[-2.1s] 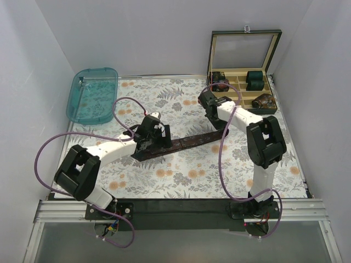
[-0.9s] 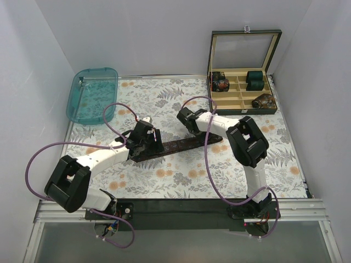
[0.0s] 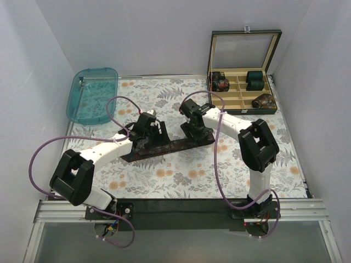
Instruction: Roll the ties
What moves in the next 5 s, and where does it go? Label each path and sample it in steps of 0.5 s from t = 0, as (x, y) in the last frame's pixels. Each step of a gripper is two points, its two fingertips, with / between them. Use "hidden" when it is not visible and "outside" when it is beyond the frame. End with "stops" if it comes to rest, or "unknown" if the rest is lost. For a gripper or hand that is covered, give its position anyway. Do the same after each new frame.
dark brown patterned tie: (169, 147) (169, 147) (169, 147) (170, 147) (170, 146) (172, 145) (174, 144) (185, 141) (190, 142) (188, 145) (184, 146)
robot's left gripper: (165, 146)/(171, 137) (188, 138)/(194, 128) (206, 136)/(209, 133) (207, 136)/(209, 134) (205, 138)/(206, 136) (205, 138)/(206, 136) (199, 141)/(203, 136) (173, 132)/(180, 123) (168, 144)/(175, 137) (166, 145)/(173, 137) (165, 146)/(172, 138)
robot's right gripper: (195, 143)/(205, 138) (207, 125)/(222, 123) (214, 127)/(223, 130) (211, 132)/(217, 136) (208, 134)/(212, 137) (204, 136)/(206, 138) (206, 138)/(207, 138) (221, 132)/(222, 132) (224, 133)/(225, 132) (217, 138)/(218, 137) (210, 141)/(215, 137)

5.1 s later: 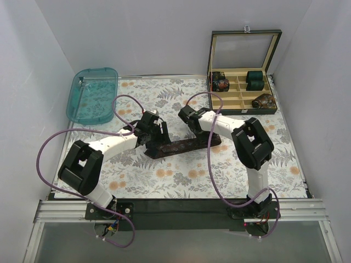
dark brown patterned tie: (184, 146) (184, 146) (184, 145) (184, 145) (184, 146) (184, 146) (185, 144) (192, 139) (203, 138) (203, 141) (200, 143)
robot's left gripper: (165, 147)/(172, 138) (167, 144)/(173, 134) (202, 128)/(207, 119) (214, 132)/(217, 129) (208, 139)/(209, 138) (207, 139)/(208, 137) (206, 139)/(207, 138) (186, 135)/(193, 125) (171, 144)/(179, 135) (165, 146)/(173, 136) (163, 147)/(171, 137)
robot's right gripper: (208, 141)/(214, 137) (200, 140)/(212, 135) (215, 127)/(233, 126) (222, 126)/(234, 130) (217, 132)/(226, 138) (208, 135)/(213, 138) (208, 142)/(209, 143) (215, 134)/(217, 134) (227, 132)/(230, 131) (220, 138)/(222, 136) (211, 144)/(218, 138)

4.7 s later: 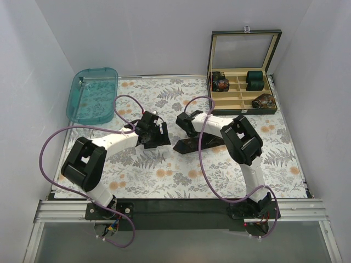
dark brown patterned tie: (201, 142) (200, 143) (201, 142) (201, 142) (201, 142) (203, 142) (205, 141) (207, 139) (209, 140) (206, 147) (204, 148)
robot's left gripper: (163, 148)/(171, 138) (164, 147)/(171, 137) (180, 135)/(187, 124) (213, 134)/(216, 129) (215, 133)/(217, 131) (213, 136)/(215, 135) (211, 138)/(213, 136) (197, 141)/(205, 132) (165, 152)/(172, 141) (160, 153)/(167, 142) (172, 148)/(175, 143)
robot's right gripper: (218, 141)/(220, 139) (206, 144)/(215, 138) (209, 129)/(226, 125) (221, 131)/(233, 135) (219, 132)/(227, 136) (216, 134)/(222, 137) (216, 141)/(217, 141) (221, 132)/(224, 132) (218, 133)/(221, 131) (211, 142)/(214, 139) (209, 142)/(212, 140)

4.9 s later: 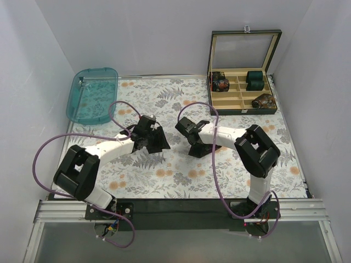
robot's left gripper: (168, 150)/(172, 144) (193, 146)/(194, 143) (194, 148)/(195, 146) (195, 148)/(195, 146) (195, 147)/(195, 146) (187, 148)/(191, 141) (177, 148)/(181, 140) (182, 141)/(186, 133) (208, 131)/(211, 125) (210, 138)/(211, 135) (207, 142)/(208, 140)
robot's right gripper: (210, 143)/(212, 140) (208, 140)/(211, 137) (209, 140)/(212, 137) (210, 141)/(213, 138) (212, 143)/(215, 140) (210, 143)/(212, 140) (201, 147)/(209, 140) (198, 140)/(213, 131) (217, 128)/(231, 129) (214, 132)/(225, 135) (211, 138)/(219, 141)

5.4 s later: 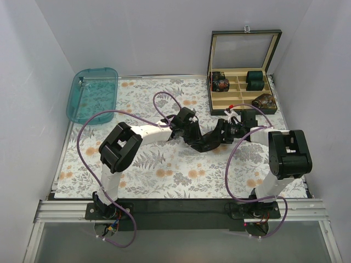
dark brown patterned tie: (208, 141) (208, 141) (213, 130) (219, 120) (223, 112) (224, 107) (223, 105) (222, 103) stops
robot's left gripper: (206, 142)/(207, 140) (205, 142)/(207, 140) (183, 141)/(190, 130) (164, 136)/(173, 125) (159, 141)/(167, 130) (158, 142)/(167, 131) (158, 143)/(167, 132) (158, 145)/(166, 135) stops
robot's right gripper: (207, 139)/(213, 141) (208, 141)/(210, 141) (217, 124)/(221, 122) (222, 116)/(225, 112) (225, 113)/(227, 108) (227, 107)/(228, 102) (225, 99)/(226, 94) (223, 101)/(224, 97) (222, 104)/(223, 99) (224, 95)/(226, 90) (221, 108)/(222, 103)

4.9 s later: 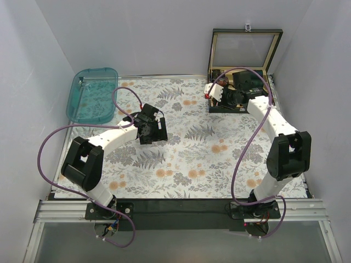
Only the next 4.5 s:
robot's left gripper: (159, 145)/(167, 134) (158, 146)/(167, 136) (158, 146)/(167, 136) (158, 146)/(167, 136) (158, 147)/(166, 136) (158, 147)/(166, 137) (158, 148)/(166, 138) (158, 148)/(166, 138) (157, 146)/(166, 136) (133, 123)/(140, 110)
robot's right gripper: (221, 104)/(222, 99) (221, 111)/(222, 106) (221, 105)/(222, 100) (221, 103)/(221, 98) (220, 102)/(221, 98) (220, 104)/(221, 100) (220, 104)/(222, 95) (220, 103)/(222, 93) (222, 96)/(226, 84) (241, 93)/(263, 83)

